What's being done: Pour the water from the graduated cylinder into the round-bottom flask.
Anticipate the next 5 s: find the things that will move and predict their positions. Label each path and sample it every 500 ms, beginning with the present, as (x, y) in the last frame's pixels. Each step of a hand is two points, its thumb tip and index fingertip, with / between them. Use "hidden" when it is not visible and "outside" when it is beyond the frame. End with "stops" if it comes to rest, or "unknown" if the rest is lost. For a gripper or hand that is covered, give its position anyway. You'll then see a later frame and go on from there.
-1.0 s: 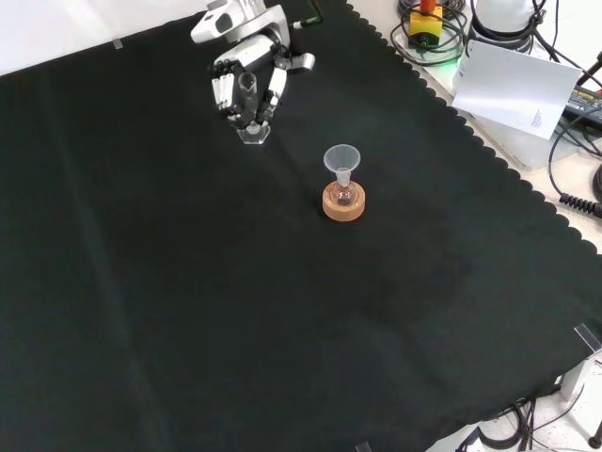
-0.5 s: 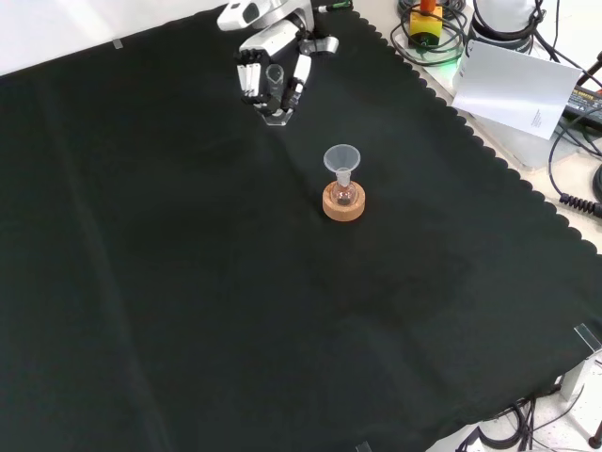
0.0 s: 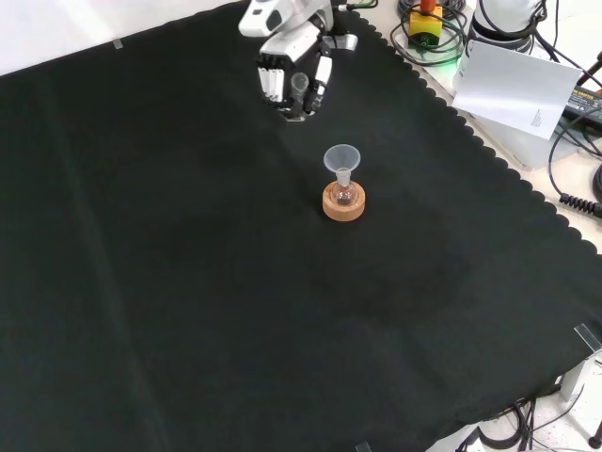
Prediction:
clear graduated cylinder: (297, 96) (314, 95) (321, 95) (325, 100) (324, 89) (331, 105) (328, 107) (329, 110) stops
white five-fingered robot hand: (309, 106)/(288, 110) (329, 105)/(309, 109) (338, 109)/(318, 115) (340, 115)/(320, 122) (340, 104)/(319, 110) (344, 117)/(325, 126) (343, 117)/(322, 129) stops

